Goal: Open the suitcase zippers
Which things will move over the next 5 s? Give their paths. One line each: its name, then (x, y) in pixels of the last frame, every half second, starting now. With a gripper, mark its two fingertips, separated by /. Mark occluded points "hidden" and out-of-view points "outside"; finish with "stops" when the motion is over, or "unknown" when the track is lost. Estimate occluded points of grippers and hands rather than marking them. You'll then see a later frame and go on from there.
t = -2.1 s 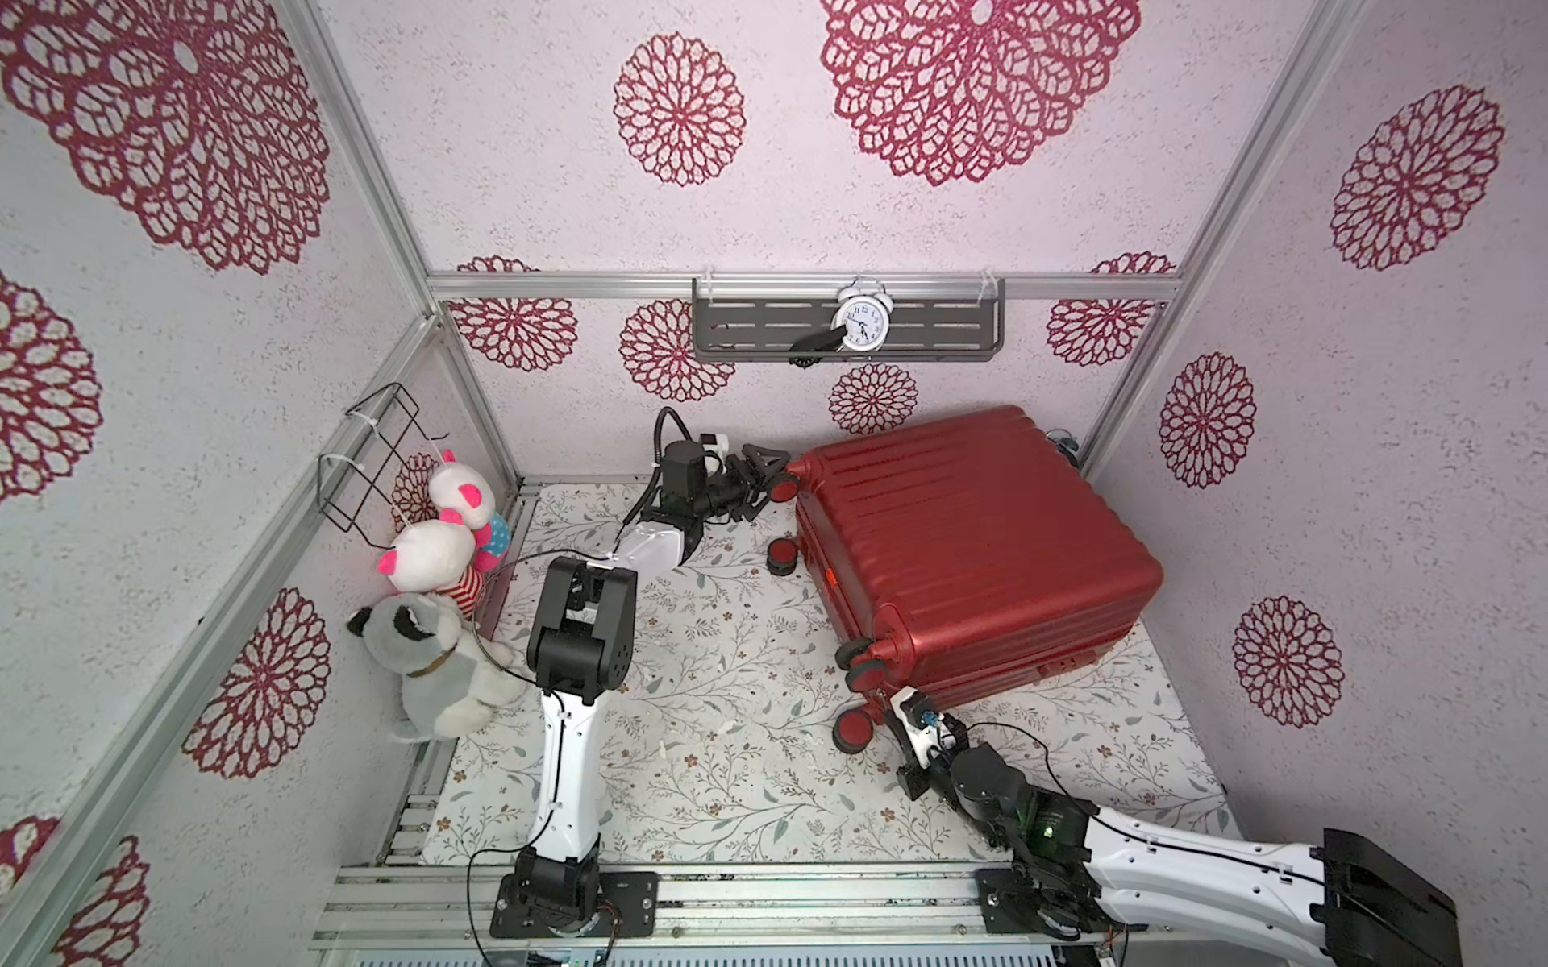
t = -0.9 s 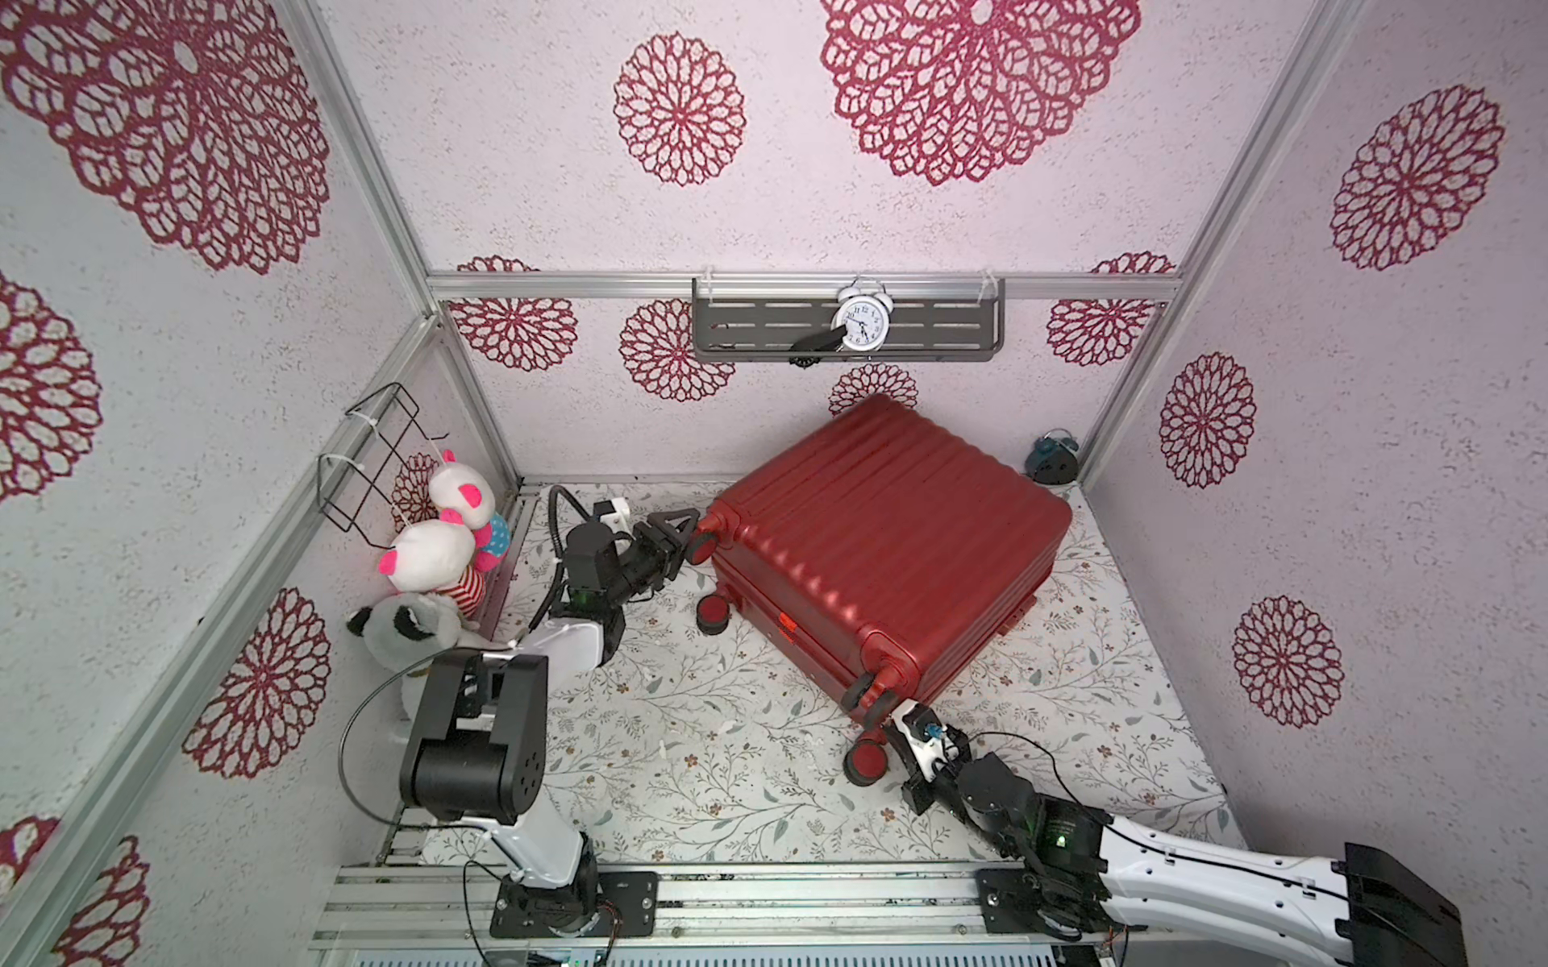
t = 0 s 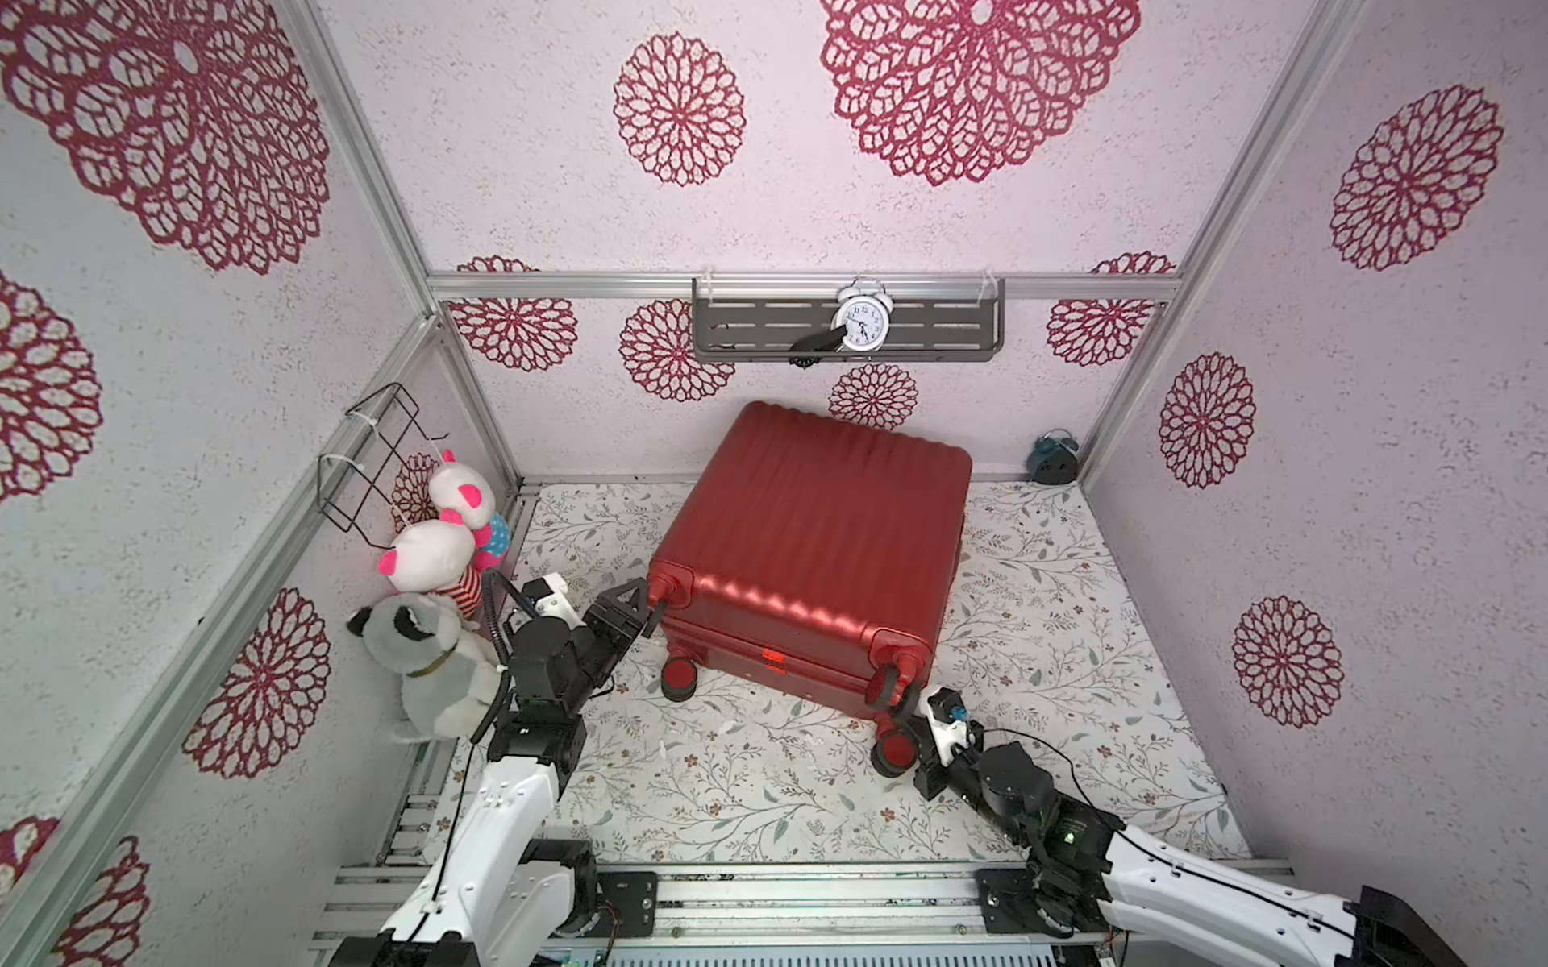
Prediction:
robot's left gripper: (632, 604)/(645, 583) (628, 625)/(642, 604) (630, 625)/(646, 604) (653, 627)/(672, 608) stops
robot's right gripper: (898, 717)/(900, 715) (900, 700)/(902, 699) (895, 701)/(897, 700) (875, 703)/(877, 701) (895, 699)/(929, 680) (923, 682)/(956, 674) (916, 687)/(935, 682) (913, 686)/(919, 684) (908, 685)/(917, 681) (904, 680)/(906, 679) (900, 676)/(902, 675)

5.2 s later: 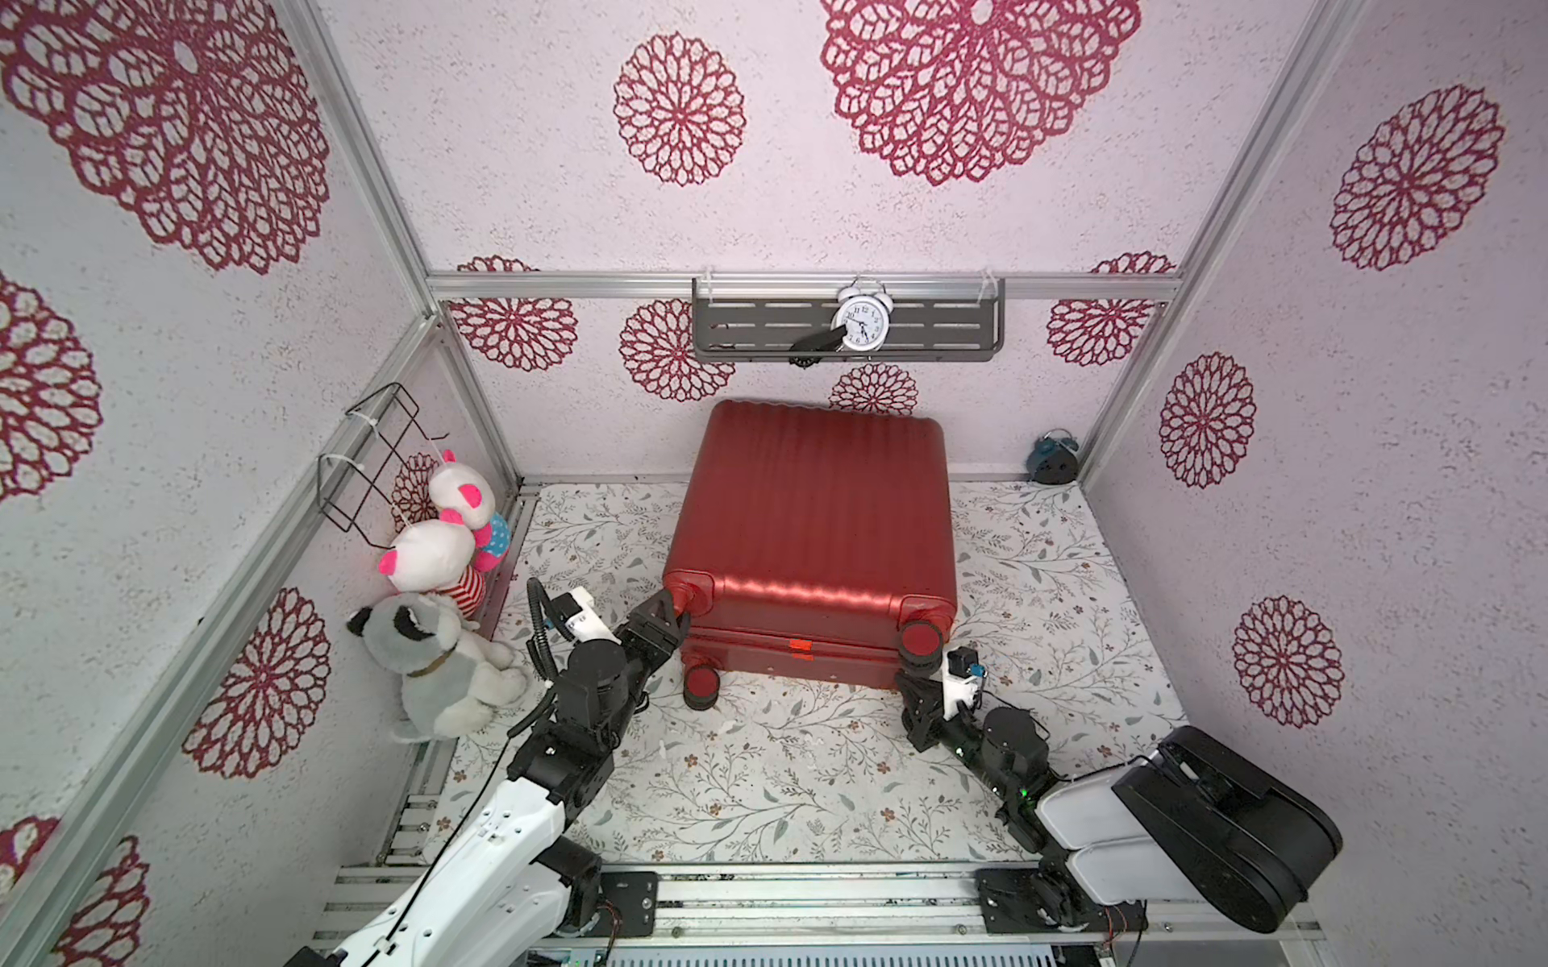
red hard-shell suitcase: (815, 549) (818, 549) (820, 549) (828, 550) (839, 553) (839, 554) (839, 554) (839, 554) (854, 562) (871, 569) (886, 571)
robot's left gripper: (653, 618)/(673, 598) (653, 617)/(674, 596) (656, 618)/(677, 598) (669, 621)/(691, 602) (687, 650)/(723, 629) (633, 672)/(665, 647) (671, 670)/(687, 651) (690, 652)/(703, 636) (703, 664)/(717, 650) (724, 675)/(740, 662) (738, 669)/(754, 657)
robot's right gripper: (894, 678)/(897, 677) (884, 682)/(886, 681) (829, 682)/(831, 679) (794, 678)/(795, 676) (785, 683)/(786, 681) (787, 688)/(788, 686) (788, 689)/(790, 687) (786, 691)/(788, 688) (765, 697)/(767, 694) (750, 707)/(752, 705) (751, 708)/(753, 706)

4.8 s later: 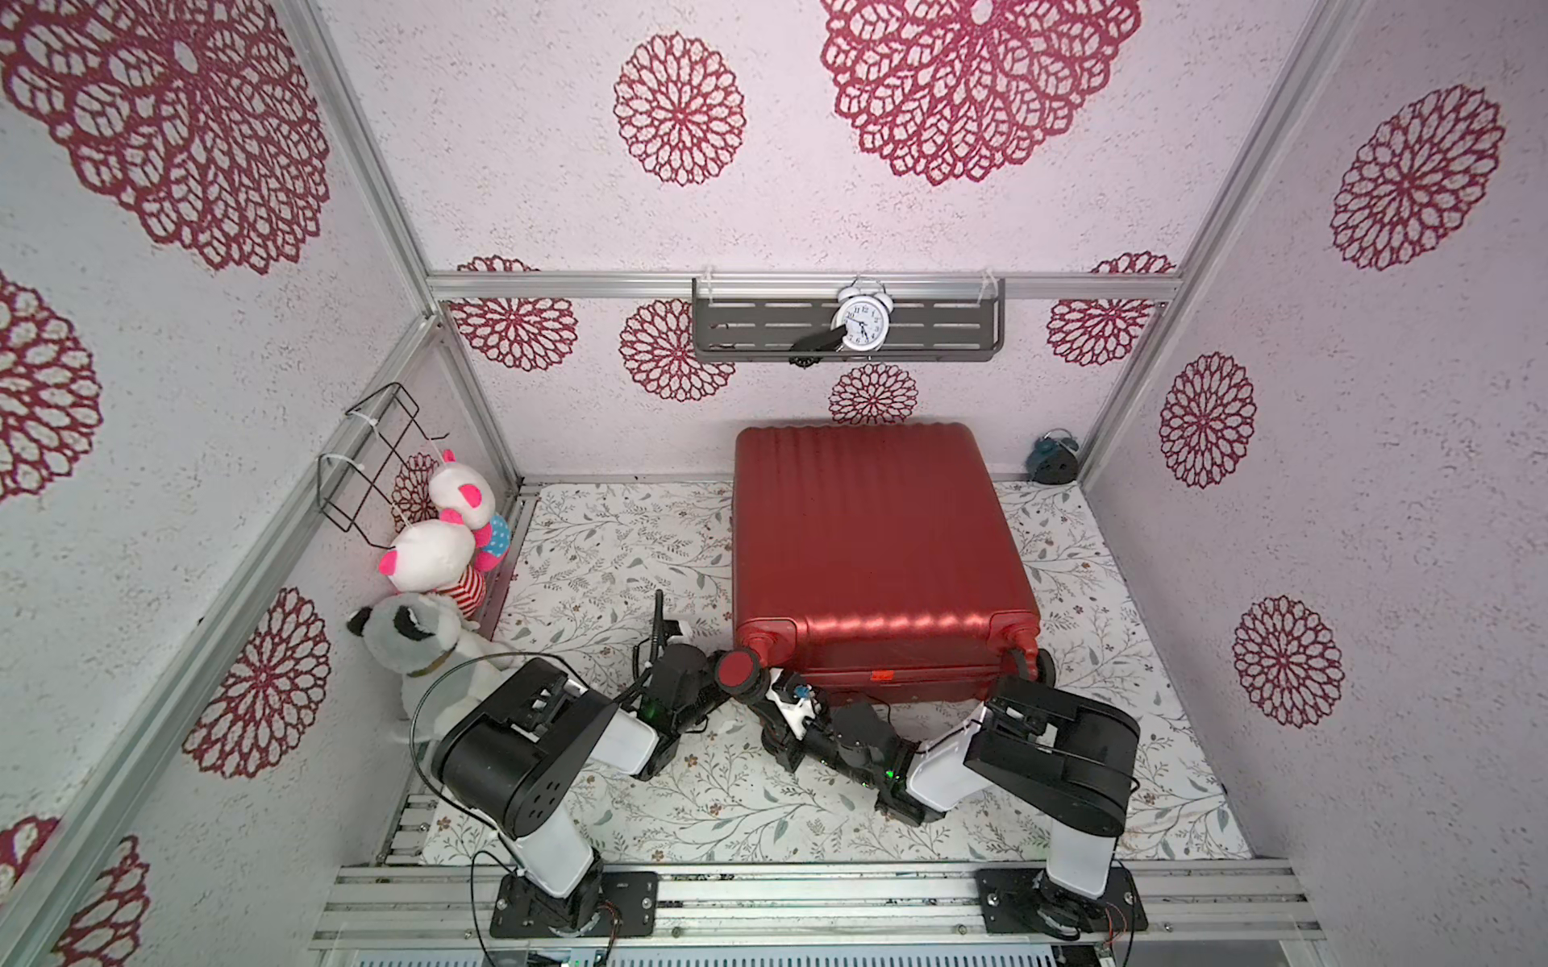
red hard-shell suitcase: (878, 571) (899, 573) (919, 578) stops
robot's left gripper: (732, 671)/(748, 659) (758, 667)/(773, 656) (767, 669)/(784, 660) (771, 664)/(788, 655) (760, 694)/(783, 689) (762, 720)/(787, 720) (760, 714)/(787, 716) (762, 690)/(807, 704) (754, 686)/(801, 697) (741, 667)/(768, 669) (692, 665)/(730, 660)
robot's right gripper: (747, 706)/(748, 703) (766, 710)/(768, 708) (777, 720)/(779, 718) (777, 713)/(779, 711) (780, 719)/(781, 716) (776, 742)/(781, 726) (779, 753)/(787, 729) (801, 762)/(830, 706) (820, 723)/(863, 684) (825, 718)/(871, 684) (834, 687)/(881, 655)

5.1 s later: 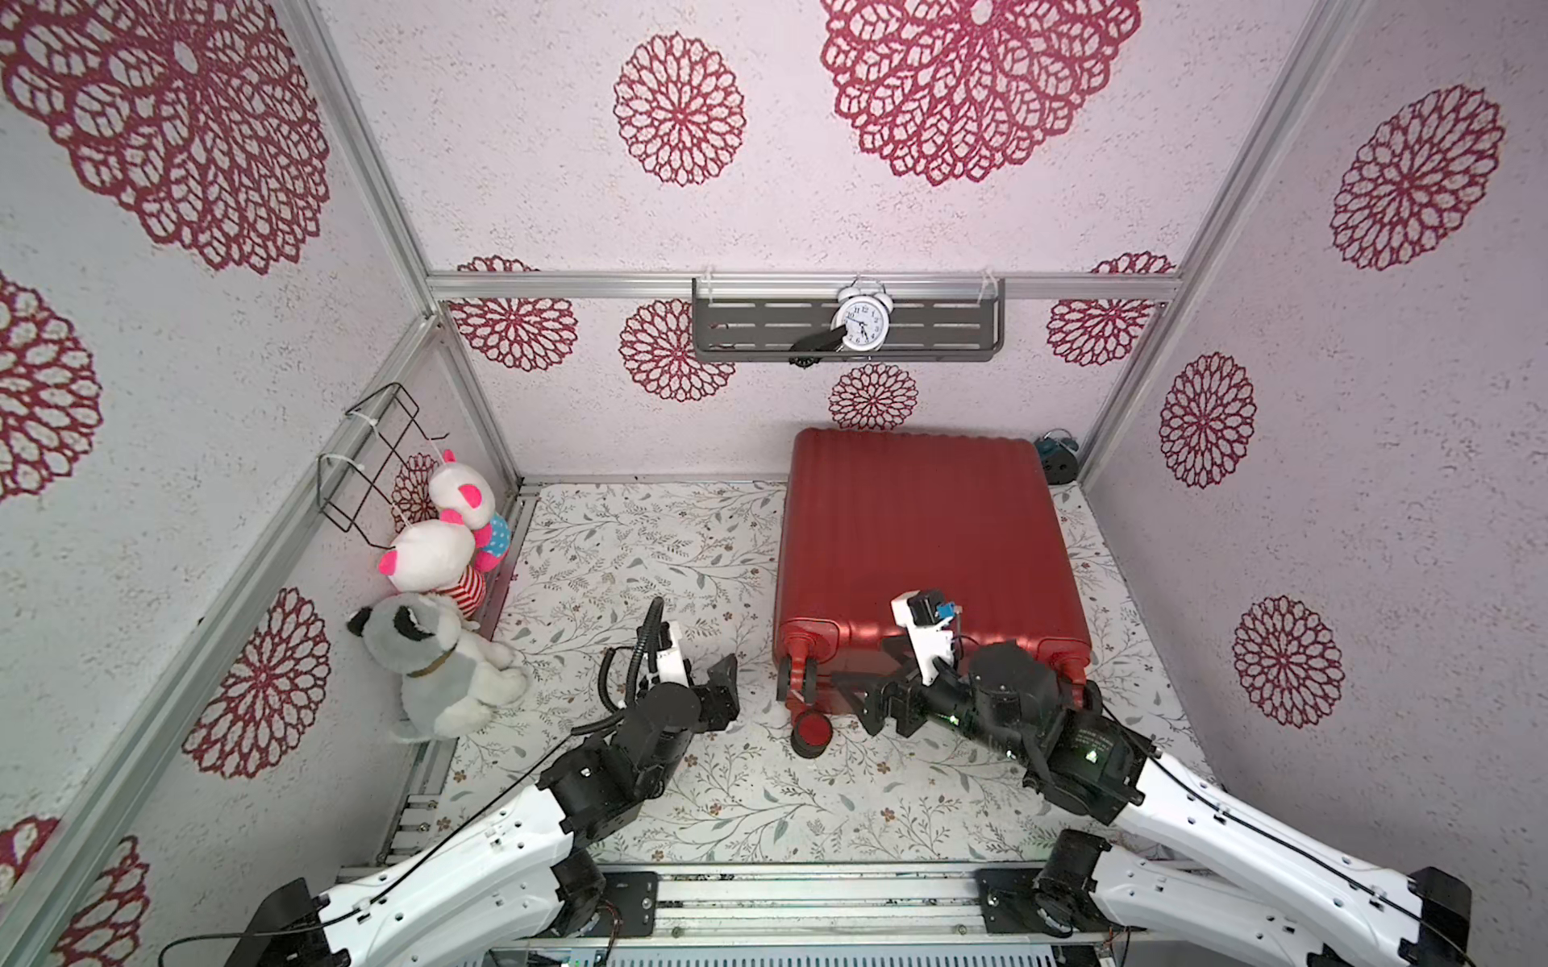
red hard-shell suitcase: (926, 583) (926, 583) (926, 583) (925, 582) (916, 579) (910, 566) (907, 561) (908, 561) (913, 561) (928, 558) (952, 549)
robot's left gripper: (688, 663)/(732, 657) (700, 632)/(762, 628) (732, 643)/(793, 645) (760, 663)/(818, 673) (760, 648)/(812, 652) (744, 615)/(794, 614) (745, 609)/(797, 606) (738, 603)/(793, 601) (719, 566)/(764, 559) (738, 598)/(773, 590) (775, 610)/(810, 605)
robot's right gripper: (834, 674)/(882, 642) (940, 602)/(1014, 596) (1002, 599)/(1082, 609) (1009, 628)/(1079, 641) (998, 606)/(1061, 620) (1003, 604)/(1072, 622) (999, 651)/(1059, 669) (1011, 655)/(1044, 664) (1020, 650)/(1054, 657) (1044, 627)/(1080, 634) (1080, 596)/(1119, 603)

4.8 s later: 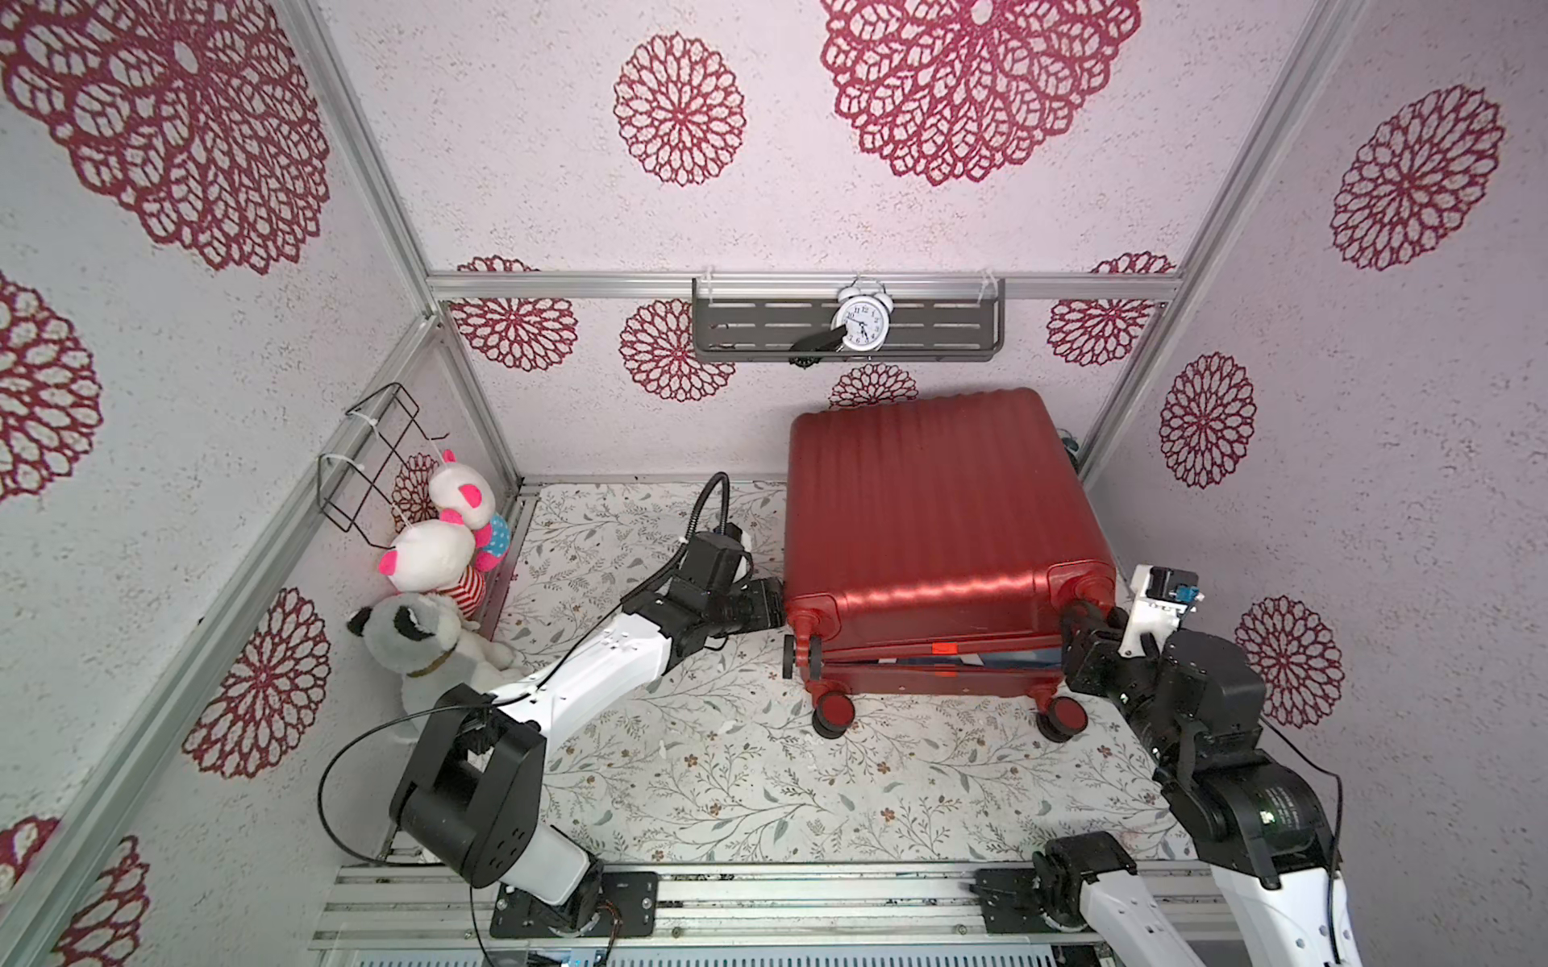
red hard-shell suitcase: (941, 554) (970, 543) (983, 532) (974, 520) (967, 511) (959, 504) (933, 499) (864, 513) (844, 539) (844, 551) (821, 566)
robot's left gripper: (759, 606)/(794, 600) (794, 608)/(830, 603) (806, 609)/(842, 605) (768, 610)/(805, 606) (764, 578)/(802, 574) (781, 559)/(818, 554) (765, 541)/(801, 534) (707, 536)/(742, 525) (640, 535)/(675, 521) (632, 557)/(667, 540) (623, 575)/(658, 557)
robot's right gripper: (1064, 613)/(1102, 620) (1095, 581)/(1135, 588) (1100, 566)/(1139, 572) (1078, 545)/(1114, 548) (1057, 531)/(1085, 534) (1047, 517)/(1067, 523) (994, 494)/(1009, 499) (885, 519)/(908, 508) (813, 583)/(838, 557) (796, 675)/(830, 621) (853, 674)/(894, 630)

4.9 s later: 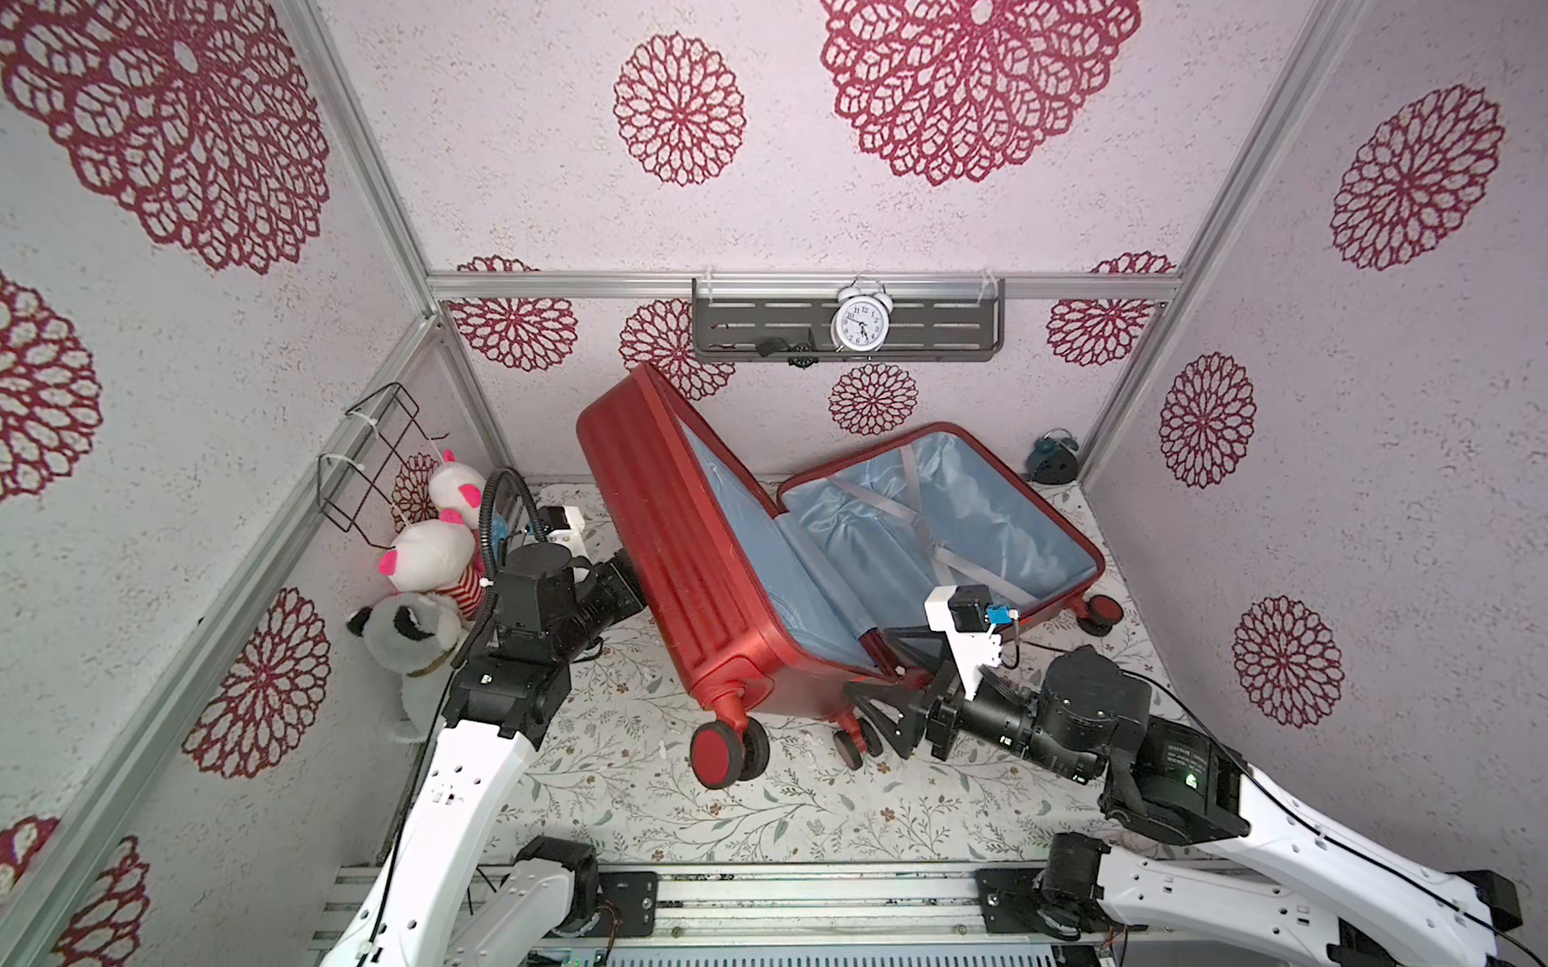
red hard-shell suitcase: (822, 566) (815, 568) (815, 568) (817, 570) (826, 569) (830, 572) (827, 576) (832, 568) (847, 572) (846, 592) (839, 611)
robot's left gripper: (626, 570)/(661, 551) (621, 582)/(657, 563) (625, 584)/(660, 564) (624, 585)/(658, 564) (623, 581)/(656, 559) (621, 558)/(652, 536) (618, 562)/(647, 539) (610, 568)/(639, 543) (535, 570)/(567, 535) (566, 578)/(599, 546) (633, 602)/(673, 580)
robot's right gripper: (845, 683)/(883, 633) (878, 611)/(931, 599) (844, 621)/(892, 617) (850, 629)/(874, 627) (869, 624)/(886, 627) (886, 625)/(923, 642) (848, 633)/(904, 625) (859, 619)/(866, 619) (856, 602)/(865, 604) (847, 605)/(856, 608) (833, 630)/(841, 633)

